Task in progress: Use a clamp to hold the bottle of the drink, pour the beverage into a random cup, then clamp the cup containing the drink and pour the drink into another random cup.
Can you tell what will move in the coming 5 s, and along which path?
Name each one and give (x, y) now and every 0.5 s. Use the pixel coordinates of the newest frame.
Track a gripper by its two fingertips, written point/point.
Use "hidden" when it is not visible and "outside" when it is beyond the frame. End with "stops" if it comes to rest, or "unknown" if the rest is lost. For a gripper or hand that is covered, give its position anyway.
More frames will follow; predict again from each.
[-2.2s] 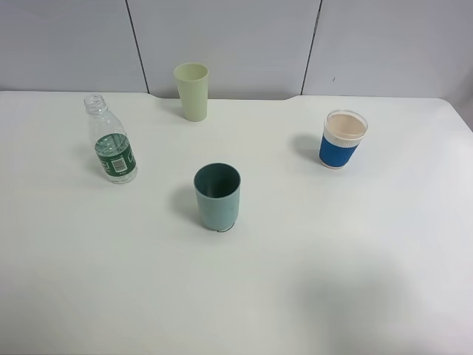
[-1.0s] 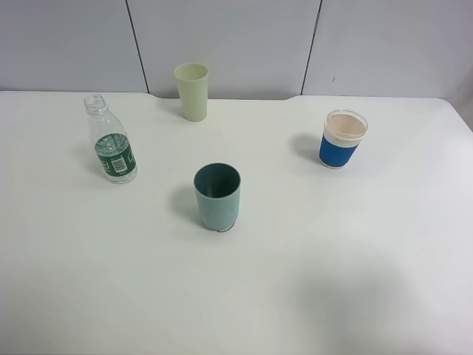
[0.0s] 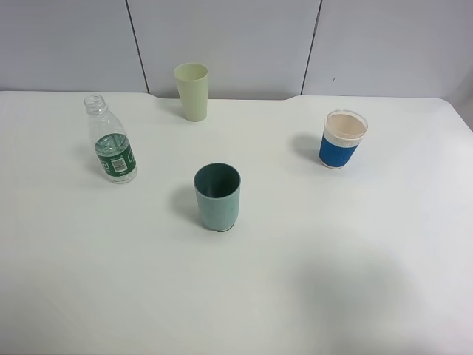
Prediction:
black robot gripper: outside (466, 102)/(467, 95) (335, 104)/(337, 99) (250, 152)/(253, 148) (242, 191)/(245, 187) (244, 224)/(247, 220) (237, 230)/(241, 225) (224, 237)/(229, 231) (218, 239)/(249, 202) (210, 238)/(245, 191) (205, 237)/(240, 187)

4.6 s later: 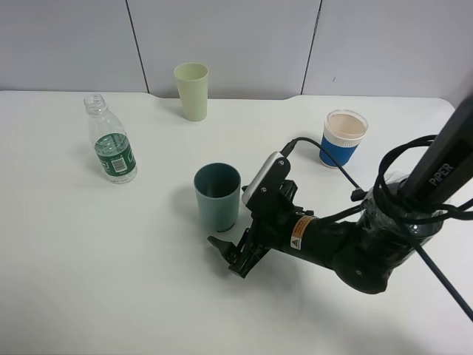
teal plastic cup: (217, 197) (217, 197) (217, 197) (217, 197) (217, 197) (217, 197) (214, 197) (215, 176) (255, 139) (306, 101) (345, 69)
black robot gripper: (208, 238)/(243, 189) (204, 236)/(239, 186) (200, 231)/(236, 182) (193, 227)/(229, 179) (191, 225)/(227, 177) (188, 220)/(223, 176) (193, 214)/(220, 182) (191, 193)/(221, 163) (227, 155)/(260, 127) (273, 114)/(309, 89) (311, 80)/(348, 59)

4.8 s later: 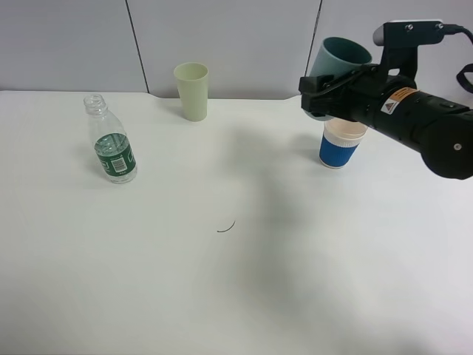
teal plastic cup: (336, 78) (358, 57) (368, 45) (378, 48) (395, 56) (410, 63) (414, 76) (413, 80) (409, 78) (404, 76) (404, 75)
black robot gripper: (301, 89)/(338, 66) (325, 65)/(363, 48) (338, 51)/(374, 39) (348, 54)/(384, 42) (363, 62)/(400, 49) (378, 70)/(415, 57) (381, 81)/(417, 69) (380, 87)/(415, 72) (376, 88)/(411, 68) (373, 89)/(407, 64) (373, 91)/(405, 62)

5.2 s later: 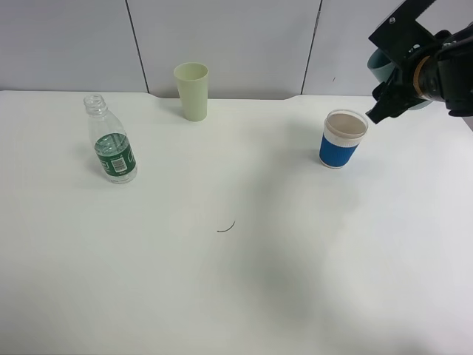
teal plastic cup: (404, 75) (405, 75) (407, 73) (409, 72) (410, 72) (411, 71) (411, 71) stops
black robot gripper: (373, 92)/(405, 61) (376, 93)/(406, 60) (378, 94)/(407, 59) (382, 94)/(408, 57) (385, 96)/(408, 56) (386, 97)/(408, 55) (388, 98)/(407, 54) (391, 100)/(407, 53) (393, 101)/(406, 52) (398, 102)/(405, 51) (403, 103)/(404, 50)

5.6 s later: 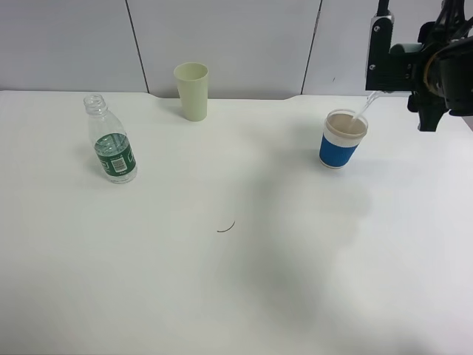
teal plastic cup: (415, 69) (419, 68) (420, 68) (379, 55) (275, 27) (198, 34) (185, 82) (192, 130) (201, 171) (209, 191) (211, 195)
black robot gripper: (409, 104)/(403, 49) (415, 103)/(405, 49) (398, 88)/(415, 52) (347, 67)/(383, 43) (245, 46)/(284, 21) (169, 61)/(208, 29) (158, 106)/(194, 73) (167, 151)/(200, 118) (178, 190)/(207, 157) (187, 210)/(216, 177) (189, 214)/(218, 180)

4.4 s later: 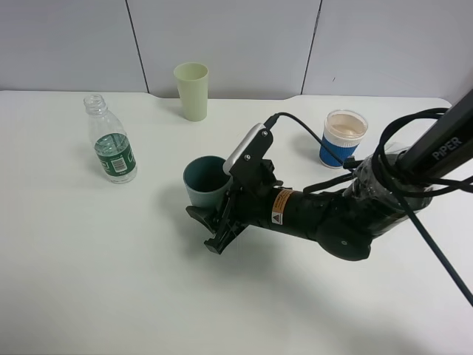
teal plastic cup: (208, 189) (211, 195) (213, 196) (215, 197) (217, 199) stops
black robot gripper: (186, 209)/(215, 175) (188, 213)/(217, 180) (190, 215)/(219, 181) (191, 217)/(221, 183) (193, 219)/(222, 185) (205, 177)/(243, 139) (217, 134)/(263, 92) (257, 94)/(301, 55) (409, 61)/(412, 52) outside outside

